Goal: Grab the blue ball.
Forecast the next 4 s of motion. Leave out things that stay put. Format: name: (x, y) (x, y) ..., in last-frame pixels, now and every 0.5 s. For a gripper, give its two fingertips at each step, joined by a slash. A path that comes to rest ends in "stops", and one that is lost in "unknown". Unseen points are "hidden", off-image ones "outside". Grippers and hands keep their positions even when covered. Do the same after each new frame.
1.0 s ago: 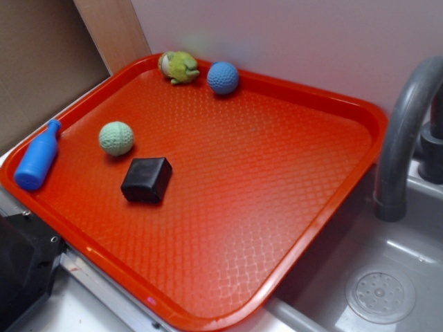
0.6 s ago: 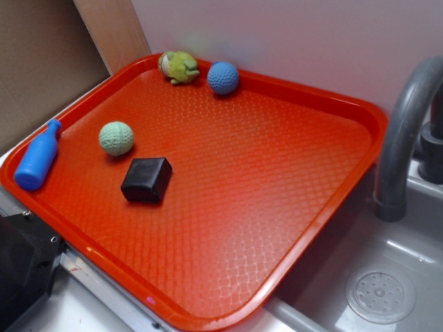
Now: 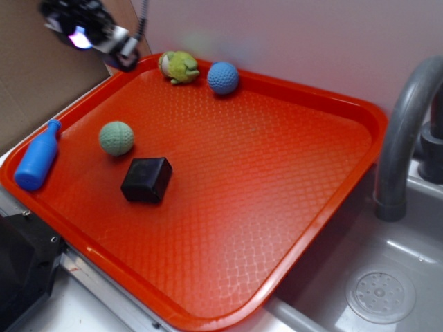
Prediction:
blue dimpled ball: (223, 78) (223, 78) (223, 78) (223, 78) (223, 78) (225, 80) (225, 81) (198, 70) (152, 52)
robot's right gripper: (91, 41)/(127, 55) (163, 51)/(194, 64) (175, 48)/(205, 60) (183, 57)/(213, 70) (205, 72)/(234, 86) (220, 81)/(249, 95) (222, 81)/(249, 93) (219, 84)/(239, 93) (157, 55)/(175, 63)

